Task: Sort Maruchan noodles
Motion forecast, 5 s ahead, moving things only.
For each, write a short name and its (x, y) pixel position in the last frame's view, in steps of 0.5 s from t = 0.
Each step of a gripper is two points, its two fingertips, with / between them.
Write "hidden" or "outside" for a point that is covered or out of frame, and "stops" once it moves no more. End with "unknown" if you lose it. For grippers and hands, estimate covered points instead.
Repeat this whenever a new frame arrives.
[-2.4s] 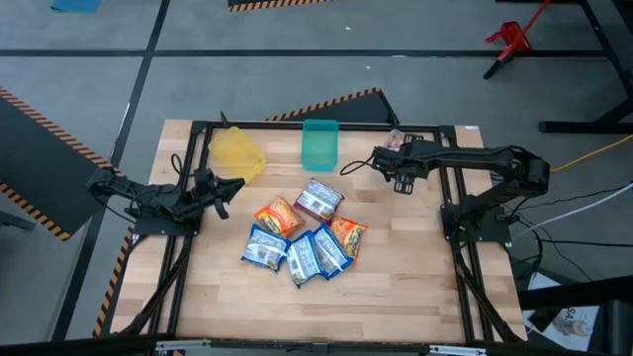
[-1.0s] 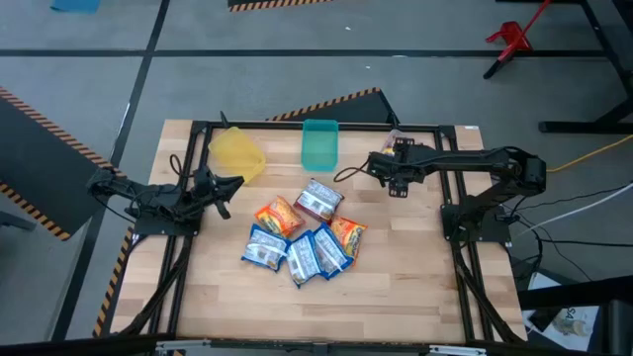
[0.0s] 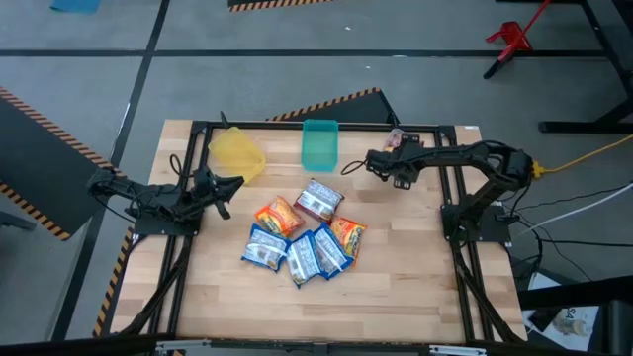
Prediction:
maroon noodle packet: (397, 154) (396, 153) (395, 151) (391, 146) (390, 143) (394, 142) (398, 141) (393, 143) (389, 144) (388, 137) (385, 130)
robot's right gripper: (407, 165)/(411, 145) (407, 159)/(409, 153) (406, 155)/(408, 150) (403, 147)/(405, 142) (400, 156)/(401, 150) (412, 156)/(410, 151) (410, 149)/(413, 144) (400, 161)/(403, 159) (391, 155)/(395, 153) (394, 153)/(397, 151) (390, 133)/(391, 129)

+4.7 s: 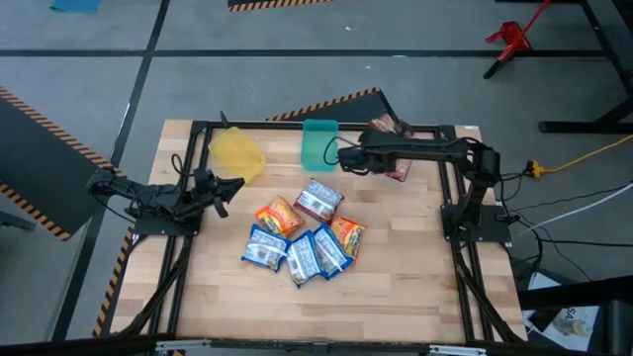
maroon noodle packet: (388, 132) (383, 130) (395, 160) stops
robot's right gripper: (393, 139)/(396, 136) (398, 133)/(399, 129) (415, 157)/(414, 153) (409, 159)/(407, 156) (404, 157)/(402, 154) (406, 159)/(402, 152) (415, 150)/(409, 137) (422, 164)/(426, 151) (413, 172)/(415, 166) (398, 167)/(400, 161) (413, 172)/(416, 167)

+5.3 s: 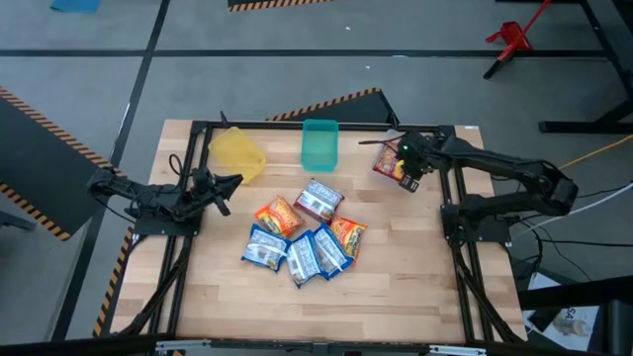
maroon noodle packet: (318, 201) (318, 201) (318, 201) (318, 201) (318, 201) (318, 201) (319, 200) (320, 197) (321, 194) (331, 188) (347, 179)
robot's right gripper: (409, 169)/(412, 163) (408, 166)/(411, 160) (370, 175)/(374, 169) (345, 199)/(349, 181) (342, 202)/(342, 183) (339, 209)/(337, 189) (335, 202)/(335, 188) (339, 194)/(339, 193) (339, 188)/(339, 188) (346, 176)/(346, 176) (359, 162)/(359, 162)

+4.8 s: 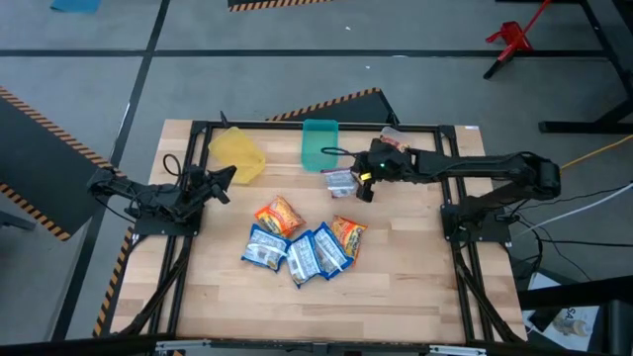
maroon noodle packet: (340, 183) (352, 178) (342, 185) (339, 185) (337, 185) (338, 183) (349, 181) (363, 169) (376, 149) (384, 147) (387, 148)
robot's right gripper: (351, 169)/(351, 169) (374, 149)/(374, 149) (360, 186)/(362, 176) (360, 195)/(364, 177) (360, 190)/(361, 185) (361, 187)/(361, 187) (368, 177)/(368, 177) (375, 159)/(375, 159) (392, 140)/(392, 140) (407, 145)/(407, 145) (414, 146)/(415, 146)

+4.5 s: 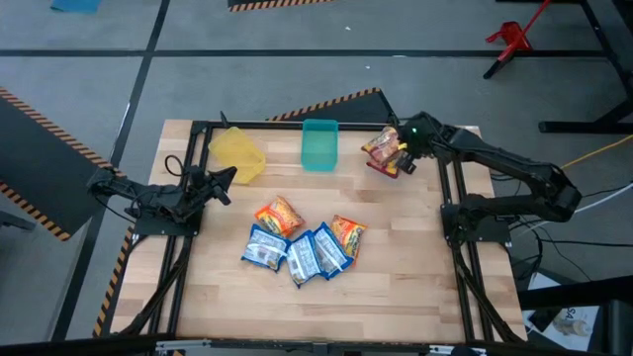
robot's left gripper: (234, 168)/(235, 169) (234, 168)/(235, 169) (234, 168)/(235, 169) (234, 168)/(235, 169) (234, 168)/(235, 169) (235, 169)/(236, 169) (234, 168)/(235, 169) (235, 168)/(236, 169) (231, 163)/(232, 164) (223, 154)/(224, 155) (224, 156)/(225, 157)
robot's right gripper: (407, 145)/(407, 145) (414, 146)/(415, 146) (415, 152)/(421, 143) (379, 126)/(384, 118) (371, 139)/(375, 132) (375, 150)/(378, 143) (378, 158)/(381, 151) (337, 185)/(338, 176) (294, 194)/(296, 182) (274, 201)/(278, 187) (275, 207)/(280, 196)

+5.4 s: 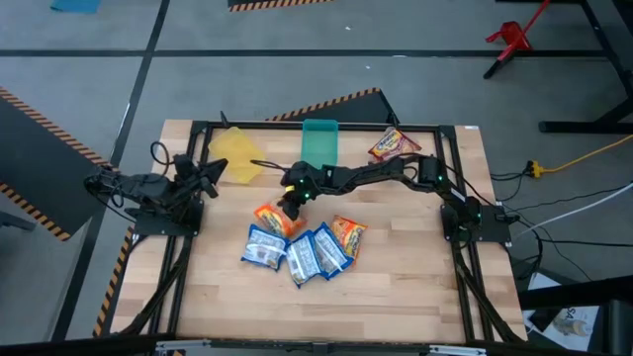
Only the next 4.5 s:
orange noodle packet: (280, 218) (268, 210) (253, 161) (246, 147) (245, 151) (249, 164) (252, 166) stops
yellow plastic container: (237, 155) (237, 155) (237, 155) (237, 155) (239, 157) (247, 163) stops
robot's right gripper: (278, 203)/(279, 202) (264, 195)/(264, 195) (253, 145)/(253, 145) (245, 132)/(245, 132) (247, 141)/(247, 141) (246, 148)/(246, 148) (248, 152)/(249, 150) (250, 147)/(253, 139) (321, 183)/(321, 176) (354, 220)/(356, 213)

